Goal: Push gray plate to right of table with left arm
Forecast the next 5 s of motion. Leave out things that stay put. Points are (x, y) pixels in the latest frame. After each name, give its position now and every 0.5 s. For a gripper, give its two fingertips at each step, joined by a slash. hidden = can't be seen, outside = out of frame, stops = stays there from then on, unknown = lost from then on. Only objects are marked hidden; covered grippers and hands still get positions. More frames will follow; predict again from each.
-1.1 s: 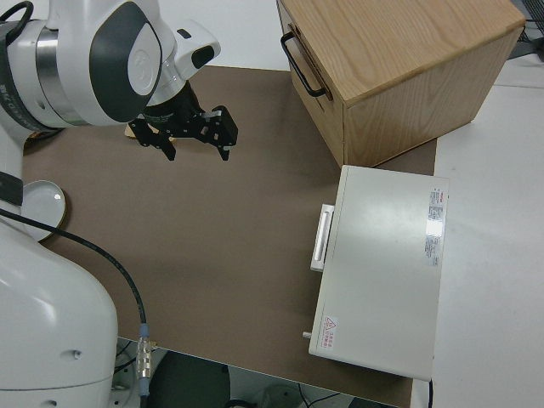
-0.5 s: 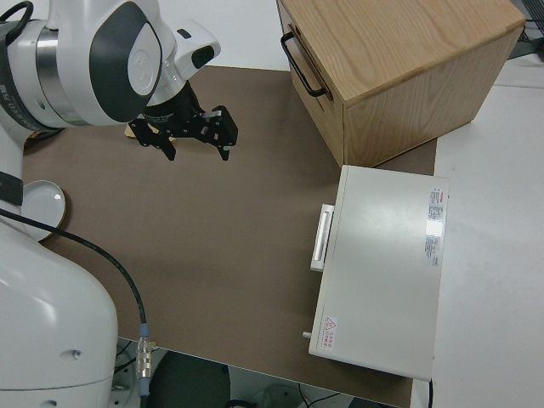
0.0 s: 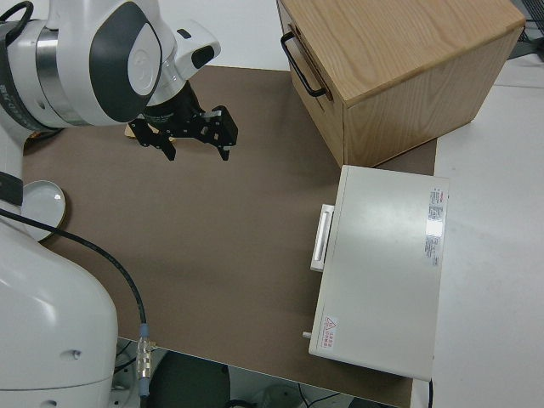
gray plate: (36, 212) (36, 212) (36, 212) (36, 212) (36, 212) (42, 213) (51, 214) (86, 218) (137, 225) (167, 229) (182, 232)
left gripper: outside outside outside (13, 209)/(1, 218) (21, 212)/(4, 220) (27, 214)/(10, 220) (32, 214)/(18, 220) (63, 221)/(52, 225) (112, 231)/(104, 234) (139, 236)/(129, 239) (153, 236)/(136, 242)

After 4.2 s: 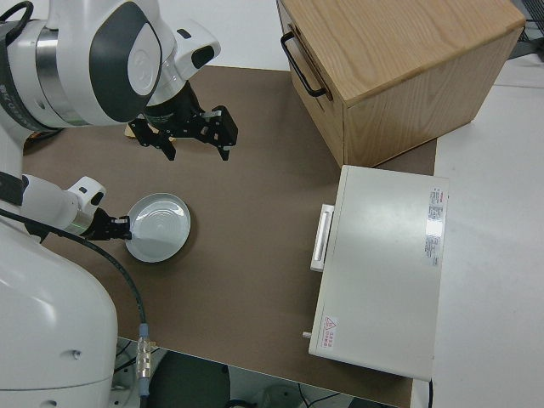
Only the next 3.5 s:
gray plate: (157, 228) (173, 230) (188, 233) (201, 235) stops
left gripper: (131, 235)/(124, 237) (145, 236)/(132, 240) (159, 237)/(139, 243) (160, 233)/(135, 241) (111, 214)/(80, 219) (65, 196)/(30, 198) outside outside

